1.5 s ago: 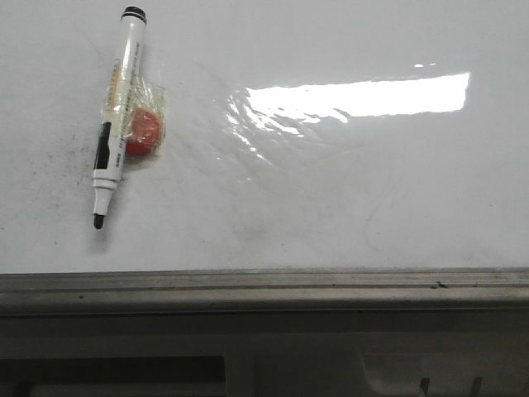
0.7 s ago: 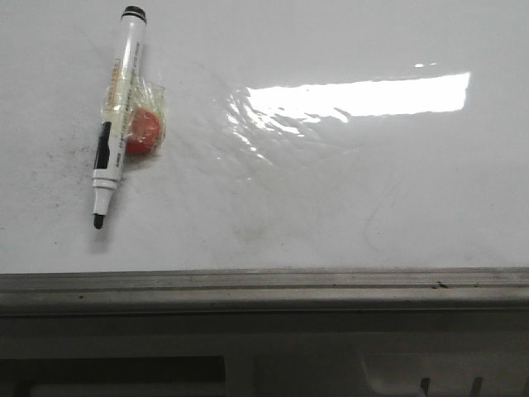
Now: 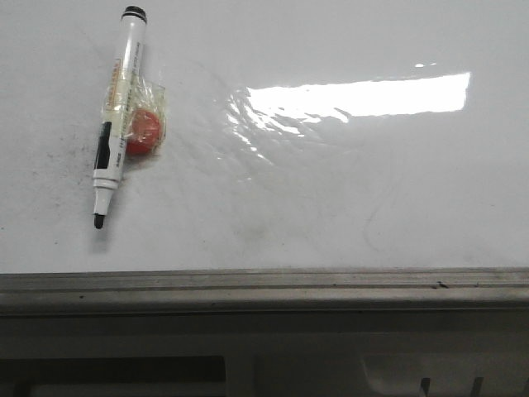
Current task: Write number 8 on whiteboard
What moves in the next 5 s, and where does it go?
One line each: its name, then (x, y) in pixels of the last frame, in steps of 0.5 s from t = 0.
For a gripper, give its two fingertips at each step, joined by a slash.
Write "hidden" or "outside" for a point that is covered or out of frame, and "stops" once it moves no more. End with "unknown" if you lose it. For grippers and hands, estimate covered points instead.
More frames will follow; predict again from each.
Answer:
white marker with taped red magnet: (120, 117) (120, 117) (120, 117) (120, 117) (120, 117) (120, 117) (120, 117) (120, 117) (144, 111) (193, 101) (257, 89)
left gripper: outside outside outside outside outside outside (64, 97)/(45, 95) (138, 151)/(117, 142) (144, 170)/(125, 160) (179, 174)/(161, 154) (223, 173)/(203, 139)

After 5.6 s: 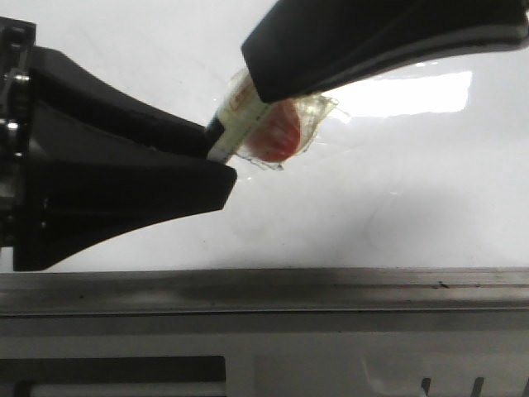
white marker with taped red magnet: (256, 103) (252, 93) (236, 0) (272, 13) (305, 14) (278, 0) (243, 18) (201, 49) (178, 68) (123, 90) (95, 126)
left gripper: (230, 189)/(208, 147) (168, 159)/(141, 112) outside outside outside outside outside (213, 120)/(169, 83) (195, 117)/(163, 90) (145, 129)/(109, 98) (120, 154)/(42, 58)
right gripper: (253, 74)/(285, 76) (255, 55)/(285, 58) outside outside outside outside outside (187, 12)/(251, 3) (185, 23)/(257, 17) (173, 48)/(272, 55) (187, 66)/(286, 73)

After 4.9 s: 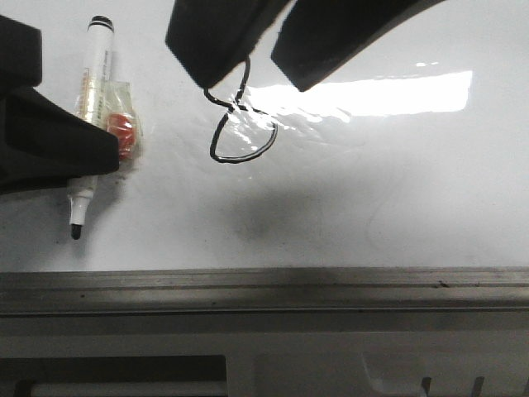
white marker with taped red magnet: (94, 126) (97, 129) (100, 133) stops
right gripper: (188, 68)/(288, 74) (180, 60)/(282, 69) outside outside outside outside outside outside outside outside outside

